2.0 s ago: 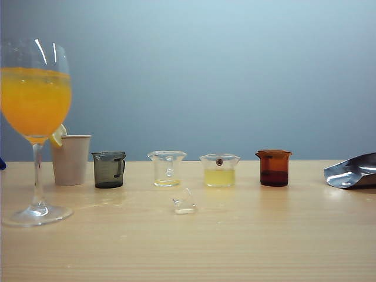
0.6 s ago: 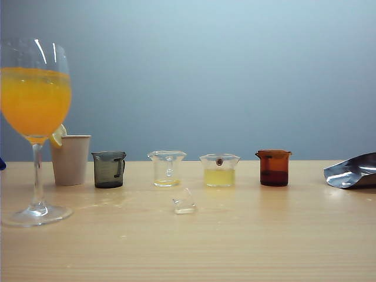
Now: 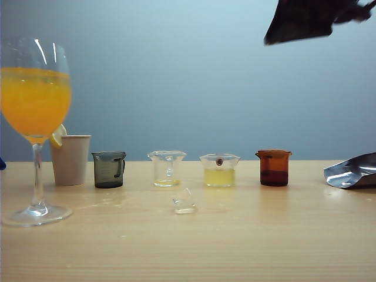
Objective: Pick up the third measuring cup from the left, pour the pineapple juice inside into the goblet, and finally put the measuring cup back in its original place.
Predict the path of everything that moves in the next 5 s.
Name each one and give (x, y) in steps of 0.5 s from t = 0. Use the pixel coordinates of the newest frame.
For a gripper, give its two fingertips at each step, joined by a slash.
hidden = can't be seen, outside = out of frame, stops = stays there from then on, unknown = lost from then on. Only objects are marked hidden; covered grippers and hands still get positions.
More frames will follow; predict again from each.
clear measuring cup with dark round logo: (220, 170) (220, 170) (220, 170) (220, 170) (220, 170) (218, 170) (219, 168) (208, 119) (174, 74) (132, 47) (107, 27)
robot's left gripper: outside outside outside outside outside outside outside outside outside outside (0, 27)/(0, 27)
robot's right gripper: (264, 44)/(266, 44) (241, 115)/(243, 115) (220, 158)/(242, 158) (200, 173)/(240, 172) (198, 180)/(237, 180) (198, 174)/(236, 176) (204, 173)/(230, 174) (189, 124)/(214, 127) (160, 89)/(186, 94) (99, 22)/(129, 34) (82, 34)/(112, 38)

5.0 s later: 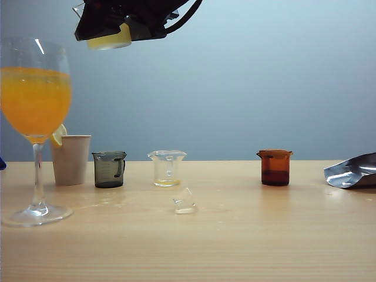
clear measuring cup with dark round logo: (106, 26) (101, 21) (92, 13) (87, 16) (78, 15) (81, 16) (75, 10) (79, 7) (81, 6) (82, 4) (84, 2)
robot's right gripper: (82, 34)/(112, 38) (82, 24)/(111, 25) (68, 23)/(97, 19) (70, 28)/(95, 18) (66, 30)/(87, 12) (70, 31)/(88, 10) (64, 26)/(79, 0) (64, 21)/outside (66, 18)/outside (68, 17)/outside (68, 12)/outside

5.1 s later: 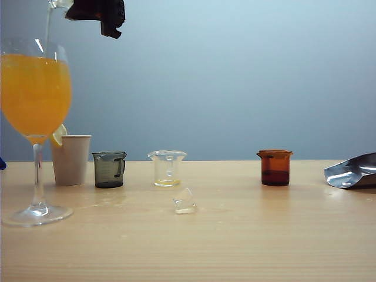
clear measuring cup with dark round logo: (84, 2) (85, 0) (82, 0) (106, 0) (172, 32) (212, 108) (216, 147) (220, 167) (220, 168) (218, 169) (215, 170)
robot's left gripper: outside outside outside (1, 18)/(1, 18) outside outside outside outside outside stops
robot's right gripper: (69, 12)/outside (67, 7)/outside (65, 6)/outside outside (153, 37)/(181, 35) (189, 105)/(216, 105) (198, 153)/(225, 151) (206, 172)/(233, 171) (202, 172)/(228, 172) (196, 176)/(234, 176) (197, 182)/(236, 181)

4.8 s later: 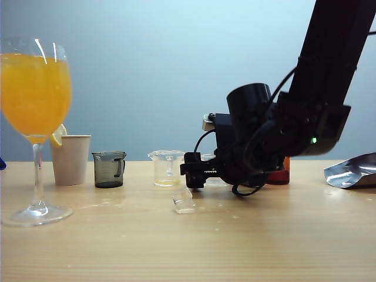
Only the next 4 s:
robot's left gripper: outside outside outside outside (3, 95)/(3, 95) (10, 123)/(10, 123) (5, 120)/(5, 120) outside outside
robot's right gripper: (192, 180)/(229, 179) (208, 168)/(247, 167) (239, 118)/(241, 118) (305, 86)/(307, 86) (351, 115)/(354, 116) (374, 157)/outside (375, 147)/outside outside outside

